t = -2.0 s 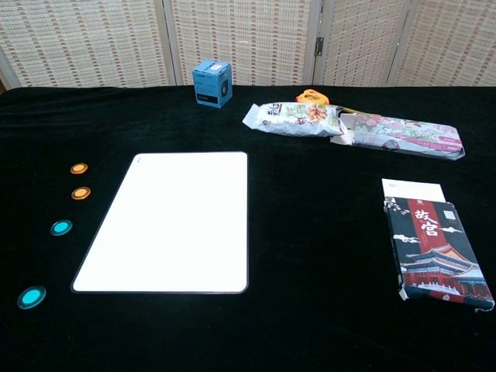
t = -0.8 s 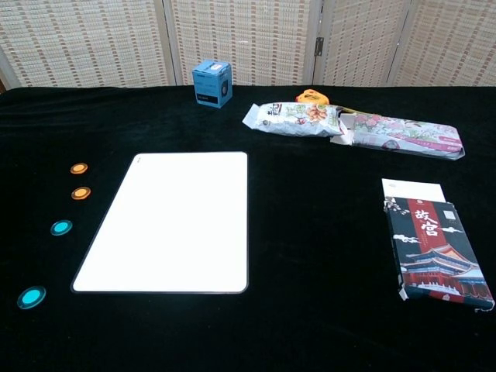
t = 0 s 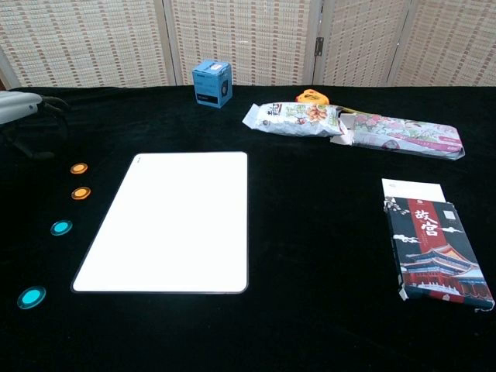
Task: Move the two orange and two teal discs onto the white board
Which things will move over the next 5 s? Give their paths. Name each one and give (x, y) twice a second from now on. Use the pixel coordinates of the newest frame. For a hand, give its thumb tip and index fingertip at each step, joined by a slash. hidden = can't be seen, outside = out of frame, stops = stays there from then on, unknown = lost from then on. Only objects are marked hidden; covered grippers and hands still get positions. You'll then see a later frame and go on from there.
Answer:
orange disc: (79, 168) (79, 168) (79, 168) (79, 168) (82, 167) (103, 162) (145, 163) (153, 174) stops
five-fingered robot hand: (52, 155)/(64, 137) (67, 170)/(79, 153) (69, 175)/(81, 160) (71, 175)/(83, 162) (75, 173)/(86, 161) (97, 169)/(107, 155) (135, 169)/(148, 153) (117, 175)/(139, 154) (76, 192)/(95, 174) (72, 198)/(90, 182) (73, 201)/(89, 185)

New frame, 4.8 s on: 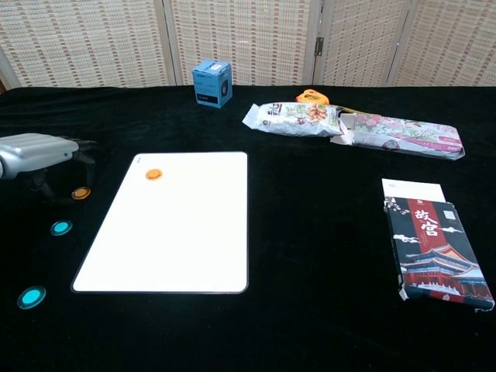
orange disc: (81, 193) (82, 193) (107, 175) (148, 160) (175, 163) (180, 172) stops
five-fingered robot hand: (72, 202)/(89, 185) (74, 200)/(90, 186) (102, 183)/(116, 169) (143, 168)/(155, 155) (170, 170)/(182, 158) (172, 176)/(189, 161) (145, 166)/(162, 152) (95, 201)/(116, 186) (62, 227)/(86, 210) (55, 235)/(79, 217) (55, 236)/(79, 219)

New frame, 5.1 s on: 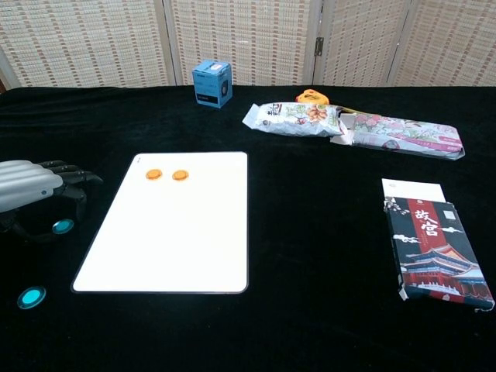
teal disc: (63, 226) (65, 224) (70, 216) (122, 193) (140, 199) (144, 211) stops
five-fingered robot hand: (55, 236)/(79, 219) (56, 233)/(80, 216) (62, 225)/(82, 210) (115, 203)/(134, 189) (133, 208)/(151, 196) (112, 218)/(142, 196) (65, 250)/(100, 226) (29, 282)/(67, 254) (13, 303)/(53, 273) (11, 312)/(48, 283) (15, 312)/(47, 288)

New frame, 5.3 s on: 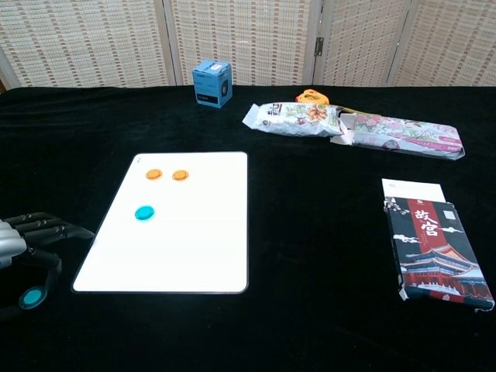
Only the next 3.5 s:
teal disc: (33, 298) (39, 271) (105, 219) (159, 200) (173, 205) (171, 209) (172, 213) (173, 214)
five-fingered robot hand: (20, 309)/(48, 290) (26, 282)/(55, 265) (95, 229)/(120, 214) (151, 209)/(170, 196) (165, 213)/(184, 201) (164, 216)/(182, 206) (163, 204)/(197, 174) (81, 126)/(106, 75)

